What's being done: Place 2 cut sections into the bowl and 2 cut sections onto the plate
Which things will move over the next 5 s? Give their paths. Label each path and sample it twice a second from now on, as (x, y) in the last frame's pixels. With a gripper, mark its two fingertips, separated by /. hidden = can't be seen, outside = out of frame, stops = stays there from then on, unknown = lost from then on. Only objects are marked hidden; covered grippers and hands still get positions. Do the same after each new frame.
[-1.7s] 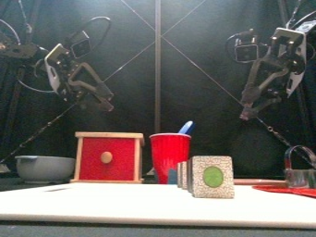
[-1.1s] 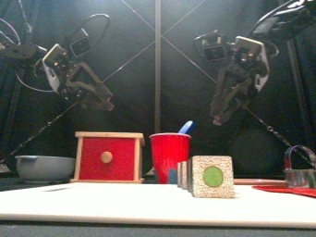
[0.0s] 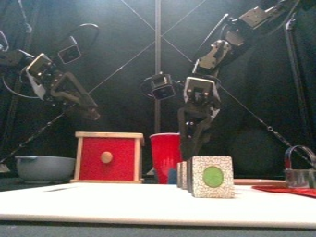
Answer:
cut section with green dot: (191, 175) (190, 175) (201, 172) (228, 166) (251, 165) (254, 174) stops
cut section with red dot: (197, 175) (197, 175) (197, 175) (197, 175) (197, 175) (197, 175) (197, 175) (197, 175) (199, 175) (202, 174) (218, 174)
left gripper: (97, 107)/(97, 117) (95, 110)/(95, 120) (93, 111)/(94, 122) (93, 113)/(93, 123) (92, 114)/(92, 125) (92, 115)/(92, 126) (92, 115)/(92, 126) (88, 119)/(88, 129) (84, 123)/(85, 132) (83, 124)/(83, 133) (82, 125)/(82, 134)
right gripper: (187, 164)/(192, 164) (190, 170)/(192, 169) (202, 172)/(204, 171) (229, 170)/(232, 169) (249, 170)/(256, 170) (245, 160)/(258, 165) (227, 147)/(234, 150) (199, 158)/(205, 158) (193, 167)/(198, 167) (203, 172)/(205, 171) (218, 175)/(221, 174)

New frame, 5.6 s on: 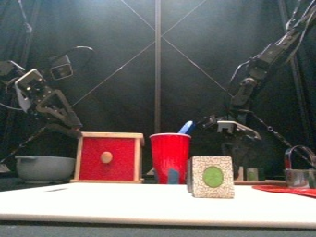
cut section with red dot: (238, 174) (236, 174) (236, 174) (236, 174) (236, 174) (236, 174) (236, 174) (253, 177) stops
right gripper: (235, 177)/(239, 176) (225, 158)/(234, 161) (219, 159)/(226, 162) (214, 166)/(217, 166) (209, 172)/(209, 171) (216, 171)/(217, 170) (225, 167)/(230, 167) (221, 169)/(229, 170) (217, 151)/(224, 153) (205, 146)/(209, 145) (212, 165)/(204, 163)

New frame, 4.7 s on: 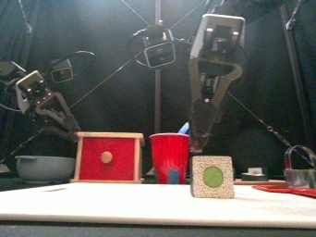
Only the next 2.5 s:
cut section with green dot: (257, 174) (257, 174) (257, 174) (257, 174) (265, 174) (267, 174)
speckled cut section with green dot: (212, 177) (212, 177) (232, 174) (226, 153) (219, 170) (219, 174)
left gripper: (78, 131)/(78, 140) (78, 131)/(78, 140) (77, 132)/(76, 142) (76, 133)/(75, 143) (74, 134)/(73, 144) (73, 136)/(72, 146)
right gripper: (196, 150)/(199, 149) (222, 173)/(207, 171) (240, 173)/(230, 170) (229, 152)/(232, 151) (221, 173)/(226, 171) (217, 170)/(225, 169)

